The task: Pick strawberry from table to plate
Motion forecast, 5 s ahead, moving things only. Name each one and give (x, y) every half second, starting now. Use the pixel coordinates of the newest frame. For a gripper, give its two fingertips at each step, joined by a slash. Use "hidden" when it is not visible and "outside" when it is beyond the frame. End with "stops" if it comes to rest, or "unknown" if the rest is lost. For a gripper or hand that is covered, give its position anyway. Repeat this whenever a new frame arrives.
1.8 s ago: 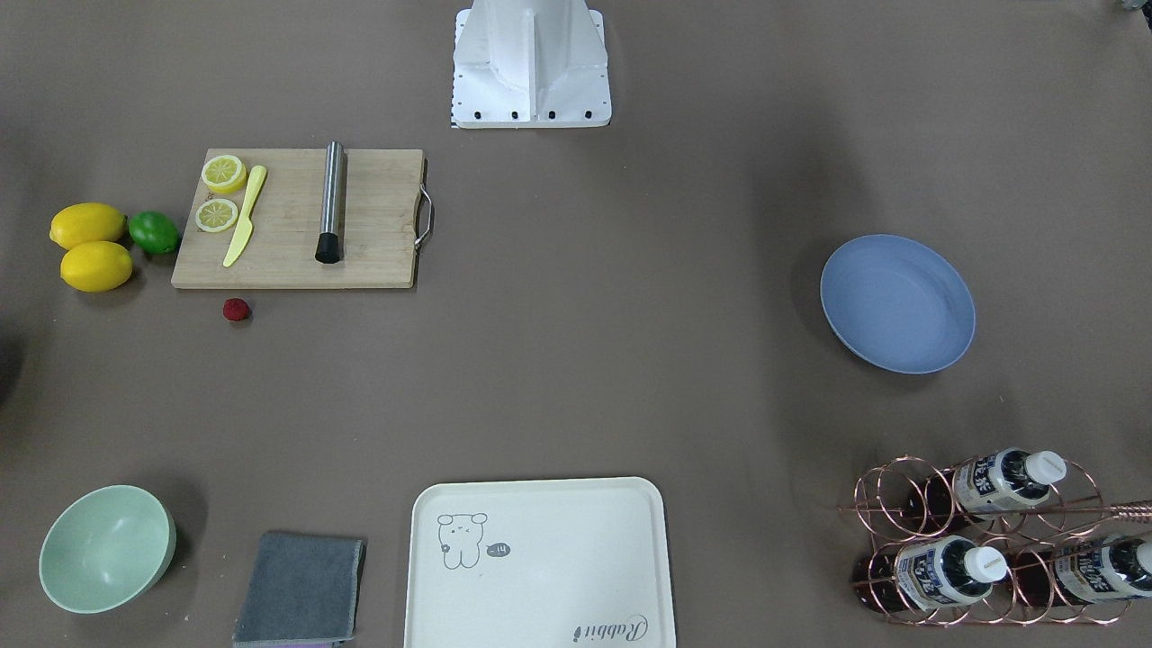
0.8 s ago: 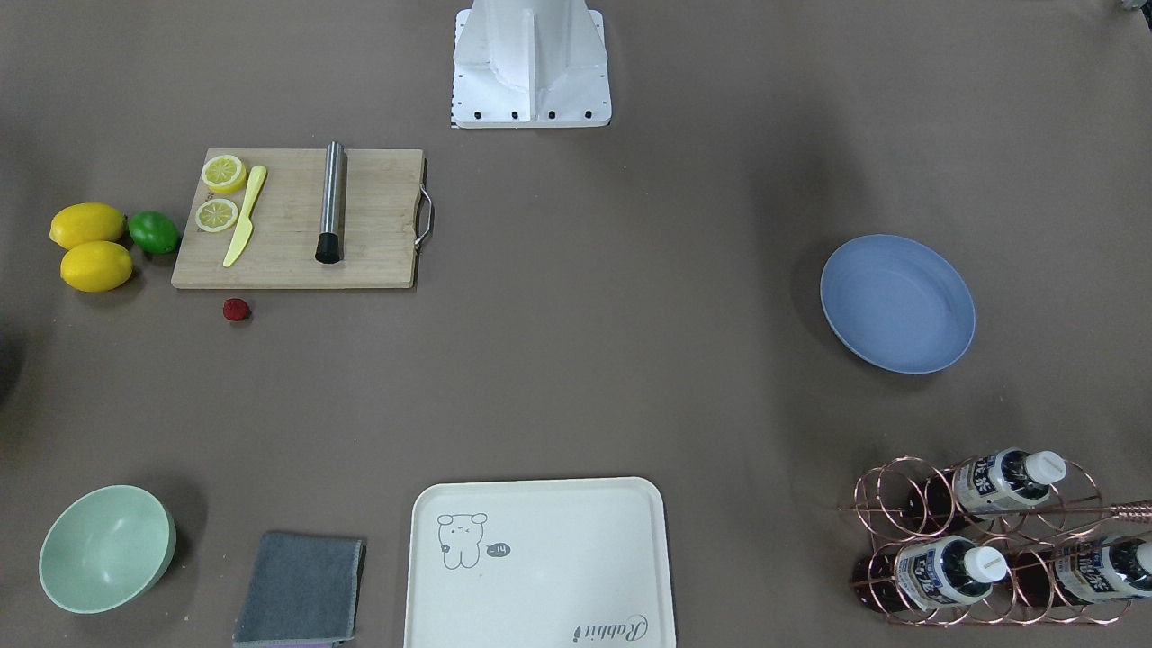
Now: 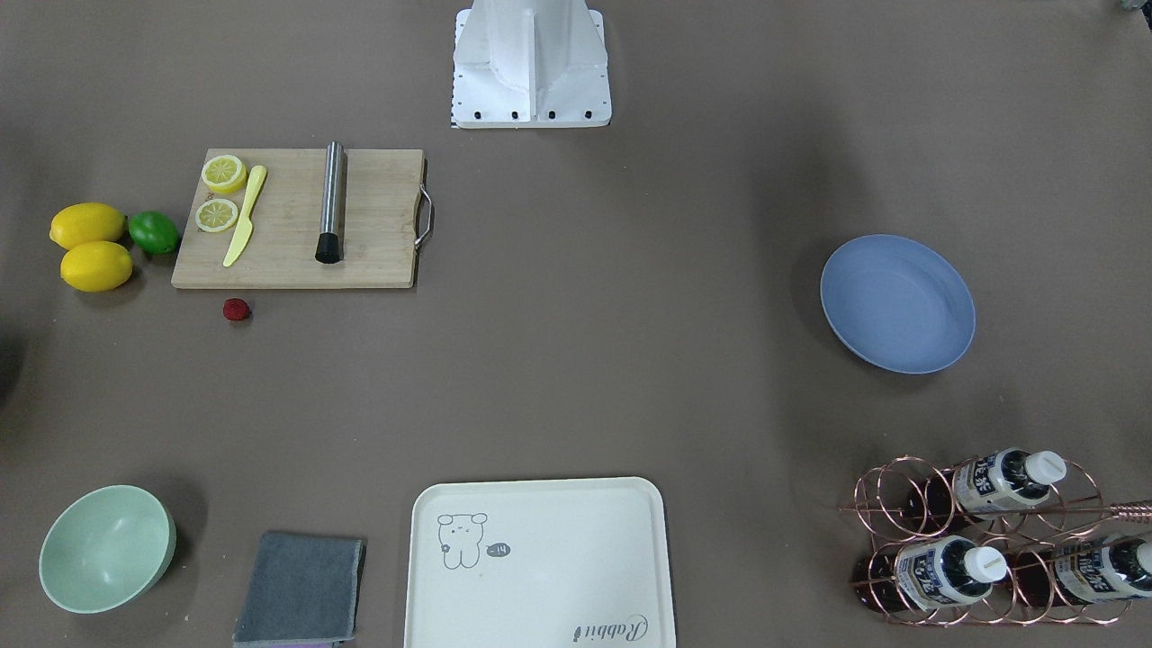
robot's left gripper: outside outside outside outside outside outside outside outside/(1113, 242) (1096, 273)/(1038, 261) (1013, 291)/(965, 282) (984, 314)/(948, 308)
robot's right gripper: outside outside outside outside outside outside outside outside outside (39, 321)/outside (56, 319)/outside

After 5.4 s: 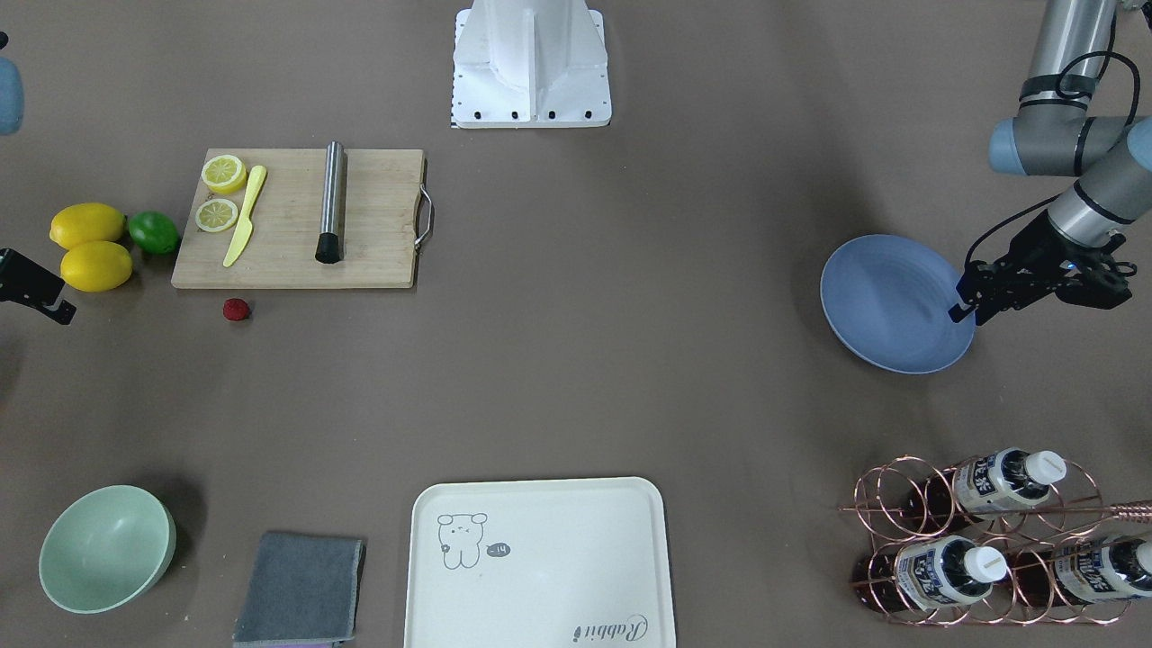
blue plate: (898, 304) (886, 302) (874, 299) (804, 307) (713, 301) (654, 290) (594, 279) (542, 270) (540, 270) (544, 274) (547, 277)
red strawberry: (236, 310) (236, 310) (236, 310) (236, 310) (236, 310) (236, 310) (236, 310) (236, 310) (236, 310) (249, 307) (262, 305)
robot's left gripper: (973, 323)/(950, 320) (947, 317)/(945, 316) (925, 304)/(923, 303) (844, 307)/(843, 307) (729, 289)/(727, 289) (641, 263)/(639, 263) (625, 261)/(623, 261) (617, 258)/(615, 258) (616, 257)/(614, 257) (638, 258)/(603, 260) (671, 260)/(613, 260)
robot's right gripper: (69, 318)/outside (76, 318)/(4, 316) (79, 320)/(7, 318) (136, 321)/(62, 320) (216, 317)/(145, 317) (248, 306)/(180, 308) (269, 301)/(203, 305) (267, 312)/(202, 314) (267, 312)/(211, 314) (259, 312)/(237, 313) (273, 307)/(250, 309)

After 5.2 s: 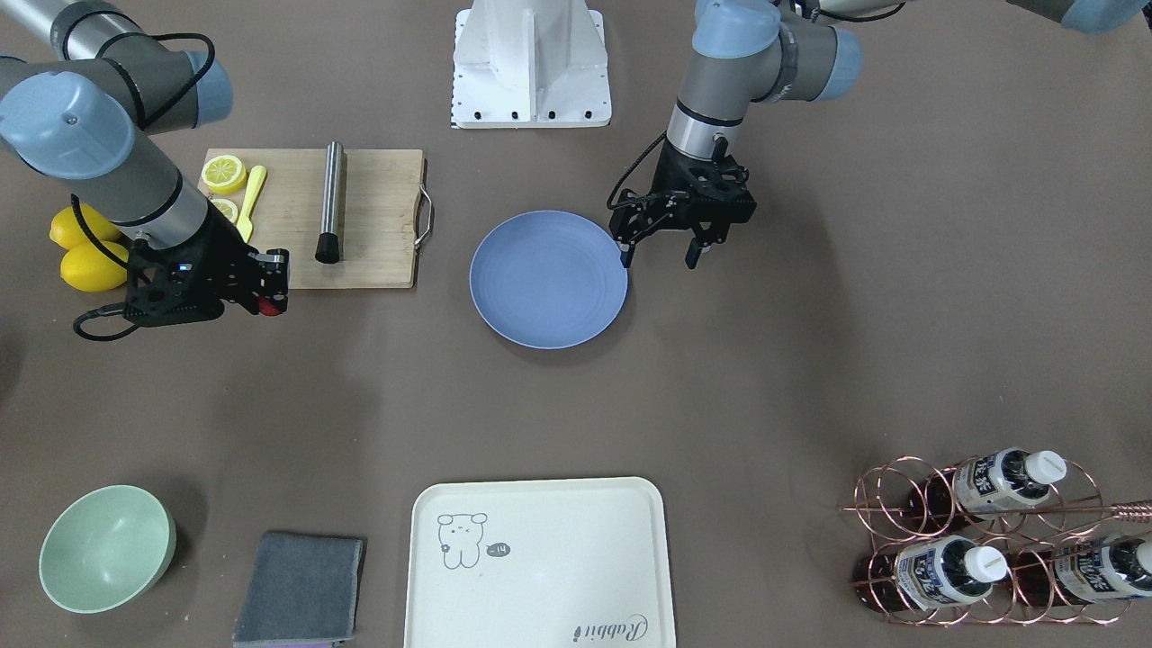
red strawberry: (268, 304) (374, 287) (480, 270) (521, 272) (538, 275) (546, 274) stops
robot's left gripper: (699, 276)/(637, 272) (785, 310)/(716, 300) (868, 330)/(798, 322) (948, 328)/(878, 317) (1029, 315)/(957, 302) (1051, 311)/(978, 299) (1072, 304)/(999, 292) outside/(1097, 273) outside outside outside
robot's right gripper: (306, 307)/(283, 310) (423, 285)/(400, 287) (505, 271)/(483, 272) (537, 277)/(516, 277) (550, 283)/(529, 283) (566, 278)/(531, 279) (541, 273)/(475, 273) (308, 273)/(227, 274) outside outside outside

